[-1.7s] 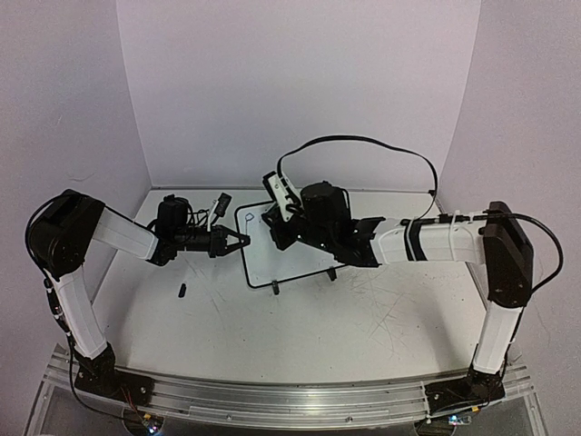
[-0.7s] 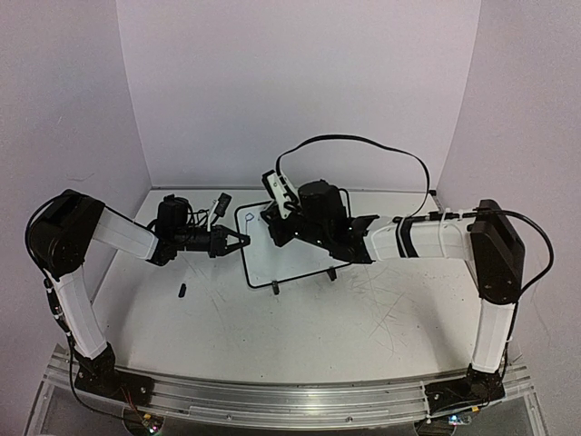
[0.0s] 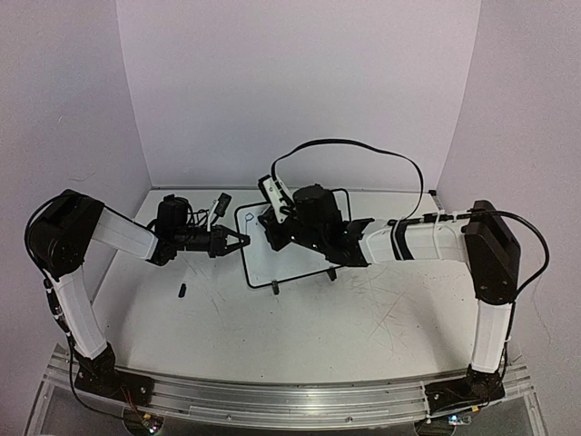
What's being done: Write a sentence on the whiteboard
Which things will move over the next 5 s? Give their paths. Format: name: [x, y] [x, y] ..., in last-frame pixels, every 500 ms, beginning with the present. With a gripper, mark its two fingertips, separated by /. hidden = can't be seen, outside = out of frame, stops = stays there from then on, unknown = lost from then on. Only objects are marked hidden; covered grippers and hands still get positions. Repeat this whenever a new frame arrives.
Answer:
whiteboard marker: [265, 213] [265, 215] [264, 217] [265, 219] [266, 221] [268, 219] [271, 216] [268, 214] [267, 211] [277, 202] [278, 202]
right gripper: [259, 219]/[263, 215] [258, 220]/[262, 217] [257, 222]/[262, 218] [258, 224]/[262, 221] [259, 227]/[264, 223] [262, 224]/[266, 221] [264, 222]/[268, 218] [261, 219]/[265, 216] [259, 216]/[264, 212] [271, 207]/[275, 204] [271, 208]/[276, 204]

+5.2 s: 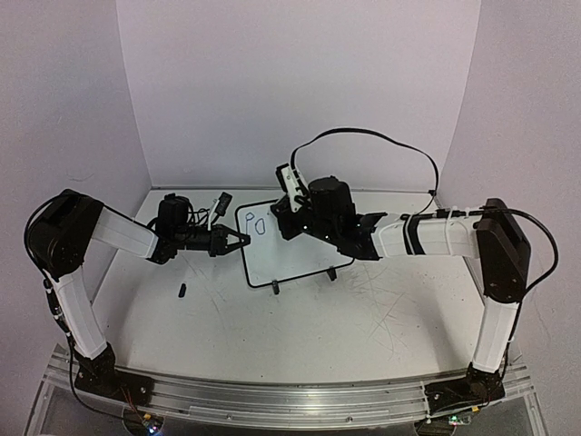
whiteboard marker: [278, 203] [276, 204] [274, 207] [274, 212] [277, 217] [277, 219] [281, 209] stops
right gripper: [271, 208]/[276, 204] [270, 210]/[274, 206] [267, 212]/[272, 209] [267, 217]/[271, 214] [270, 222]/[274, 219] [270, 226]/[275, 222] [274, 215]/[279, 211] stops

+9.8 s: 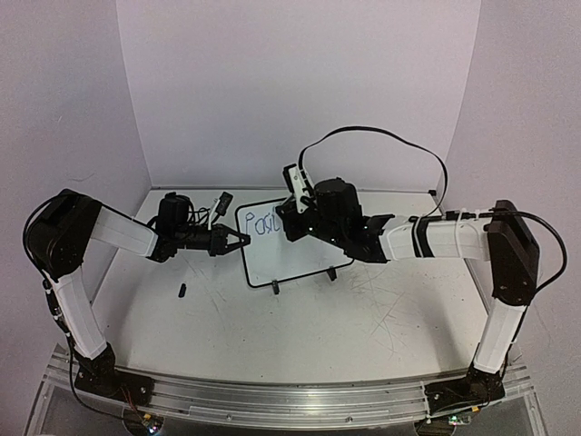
whiteboard marker: [282, 203] [282, 206] [286, 206] [292, 202] [289, 199] [289, 200] [289, 202] [290, 204] [290, 207] [291, 212] [294, 210]
right gripper: [276, 209]/[281, 205] [276, 212]/[281, 208] [279, 212]/[283, 208] [285, 207]/[289, 204] [282, 205]/[286, 201] [281, 205]/[286, 202] [282, 207]/[287, 204] [283, 209]/[288, 206] [283, 213]/[288, 209] [284, 217]/[288, 214] [287, 216]/[291, 212]

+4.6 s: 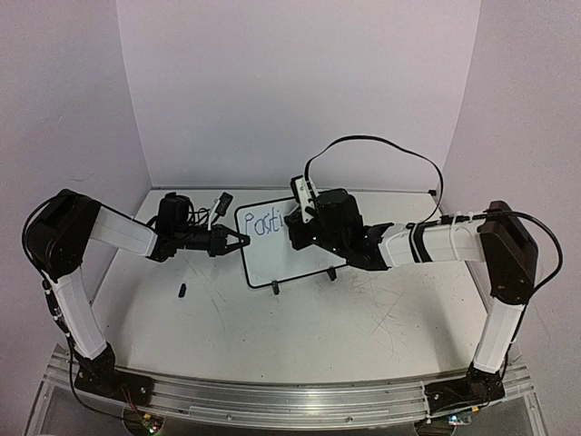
whiteboard marker: [291, 213] [295, 209] [299, 205] [301, 202] [298, 203] [296, 204] [295, 205] [295, 205] [294, 206] [295, 208] [296, 211]
right gripper: [284, 219]/[289, 215] [288, 215]/[292, 211] [291, 210]/[296, 207] [294, 207]/[298, 204] [291, 208]/[296, 205] [289, 210]/[294, 206] [289, 210]/[293, 207] [288, 211]/[293, 207] [288, 212]/[292, 208] [289, 214]/[293, 210] [290, 216]/[294, 213]

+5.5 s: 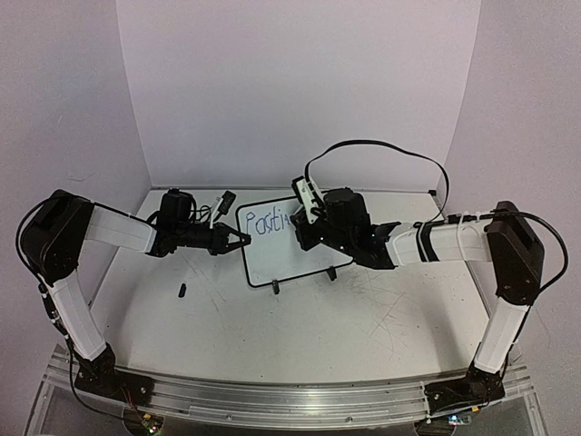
whiteboard marker: [297, 213] [297, 213] [298, 214] [299, 209] [301, 202] [307, 199] [304, 198] [304, 199] stops
right gripper: [290, 218]/[295, 214] [291, 219]/[295, 215] [292, 220]/[296, 216] [292, 215]/[296, 211] [294, 207]/[298, 203] [300, 205]/[305, 201] [297, 203]/[301, 200] [297, 205]/[301, 201] stops

